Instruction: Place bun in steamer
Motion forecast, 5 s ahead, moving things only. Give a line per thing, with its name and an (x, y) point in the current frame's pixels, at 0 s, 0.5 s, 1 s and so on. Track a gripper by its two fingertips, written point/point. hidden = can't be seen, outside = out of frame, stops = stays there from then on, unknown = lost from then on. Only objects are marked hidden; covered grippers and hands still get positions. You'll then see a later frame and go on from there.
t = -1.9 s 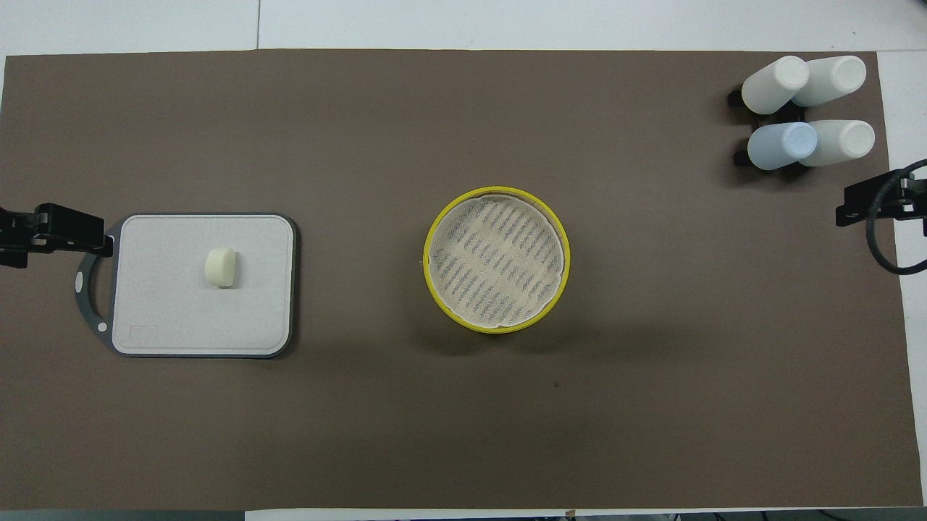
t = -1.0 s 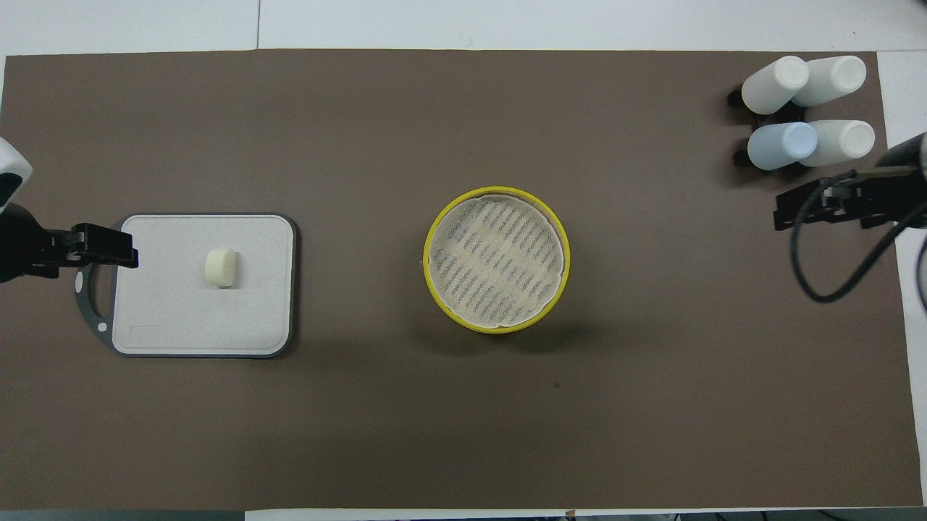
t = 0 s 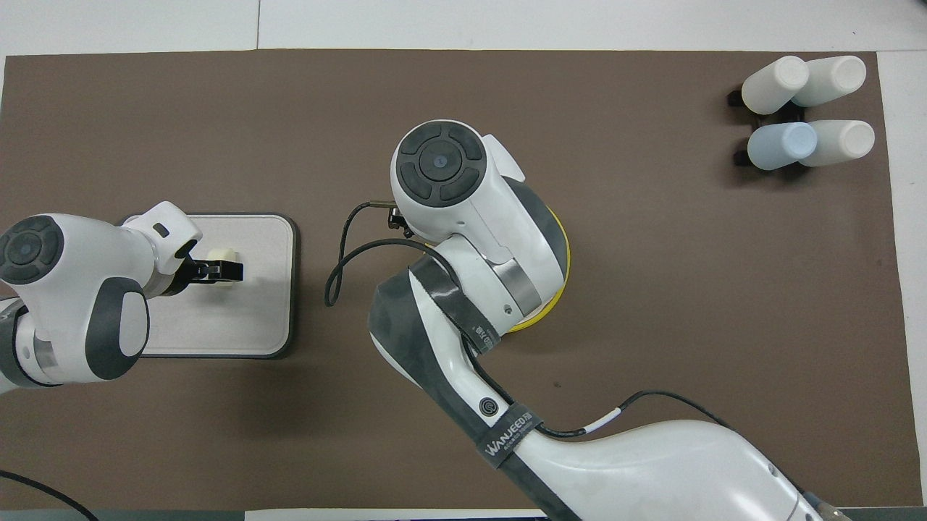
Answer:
small white bun: (220, 268) (221, 267) (220, 260) (205, 242) (198, 230) (292, 233) hidden hidden hidden (471, 262) hidden
yellow-rimmed steamer lid: (497, 259) (497, 259) (497, 259) (504, 256) (540, 244) (669, 209) (841, 186) (850, 199) (846, 204) hidden (561, 233)
robot's left gripper: (234, 273)/(182, 275) (238, 274)/(197, 273) (231, 271)/(217, 270) (205, 248)/(189, 248) (186, 228)/(167, 230) (349, 232)/(331, 237) (472, 259)/(455, 264) (486, 263)/(465, 269) (493, 255)/(443, 270) (314, 203)/(250, 224) (166, 233)/(88, 245)
robot's right gripper: (478, 234)/(419, 227) (460, 268)/(403, 265) (454, 272)/(421, 271) (432, 270)/(425, 270) (457, 262)/(452, 262) (668, 187)/(661, 187) (807, 200)/(801, 201) (788, 224)/(782, 226) (770, 224)/(764, 225) (609, 224)/(603, 224) (450, 237)/(444, 237)

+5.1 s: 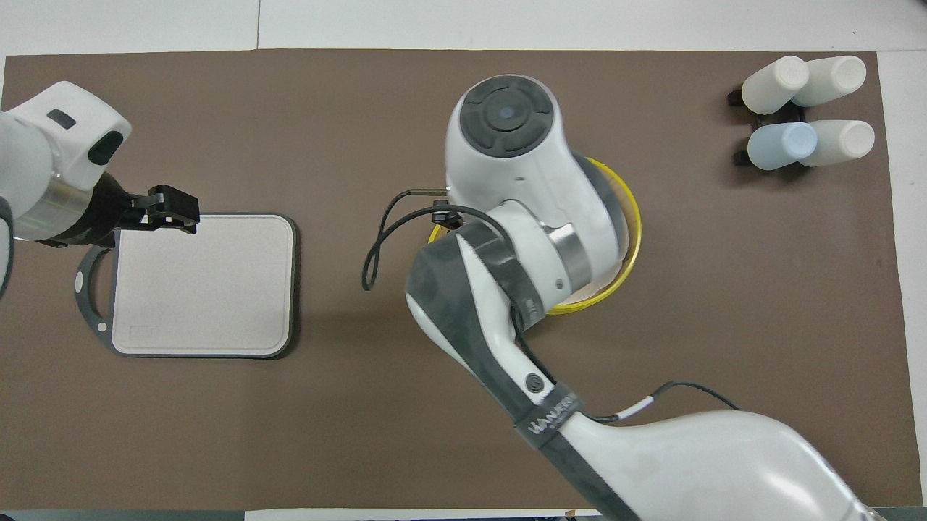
yellow-rimmed steamer lid: (561, 233) (509, 240) (500, 243) (495, 248) (494, 255) stops
robot's left gripper: (158, 240)/(78, 251) (135, 253)/(58, 263) (139, 252)/(62, 262) (138, 248)/(62, 258) (137, 243)/(61, 253) stops
robot's right gripper: (436, 242)/(430, 241) (434, 238)/(429, 238) (431, 238)/(425, 237) (429, 240)/(423, 239) (427, 251)/(421, 250) (429, 254)/(424, 253) (431, 255)/(425, 254) (449, 258)/(412, 252) (573, 185)/(513, 163) (766, 194)/(696, 179) (794, 235)/(724, 227)

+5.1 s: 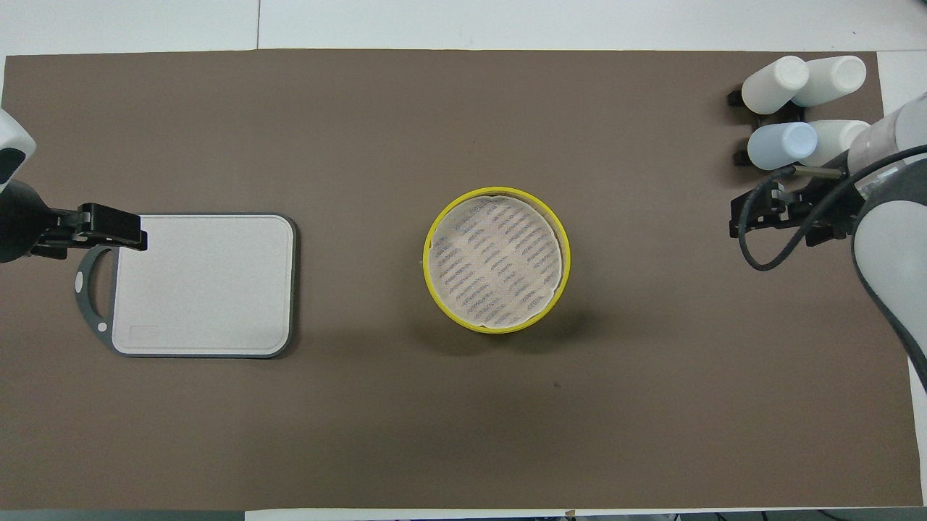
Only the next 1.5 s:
robot's right gripper: (805, 239)/(735, 231) (825, 249)/(755, 240) (843, 234)/(769, 227) (855, 229)/(779, 223)

